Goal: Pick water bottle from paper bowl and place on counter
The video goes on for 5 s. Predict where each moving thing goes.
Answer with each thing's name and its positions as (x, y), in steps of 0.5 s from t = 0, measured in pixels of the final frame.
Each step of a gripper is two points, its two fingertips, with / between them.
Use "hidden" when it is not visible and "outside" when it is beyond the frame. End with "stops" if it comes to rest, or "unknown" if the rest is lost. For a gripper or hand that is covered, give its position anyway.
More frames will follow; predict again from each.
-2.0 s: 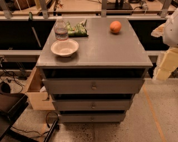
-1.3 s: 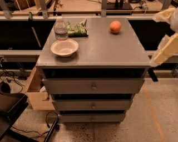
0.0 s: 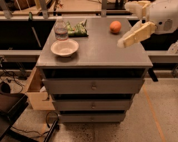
robot gripper: (119, 45)/(126, 6) (104, 45)/(113, 11) (90, 44)/(101, 15) (78, 44)/(91, 20) (72, 45)/(85, 22) (67, 46)/(80, 24) (63, 45)/(75, 23) (59, 44)/(71, 23) (56, 43)/(68, 24) (54, 41)/(64, 27) (53, 39)/(60, 29)

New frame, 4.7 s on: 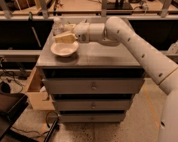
clear plastic water bottle: (60, 36) (59, 37) (58, 37) (57, 28) (60, 16) (74, 11) (87, 6) (95, 14) (102, 23) (107, 30) (104, 33)
robot gripper: (53, 39)/(62, 28) (52, 38)/(59, 29) (51, 38)/(58, 30) (51, 28)/(57, 20) (53, 13)/(60, 5) (67, 6)/(74, 2) (82, 0)/(87, 0) (90, 10)/(96, 8) (97, 20)/(105, 16) (102, 28)/(110, 23) (99, 32)/(107, 26)

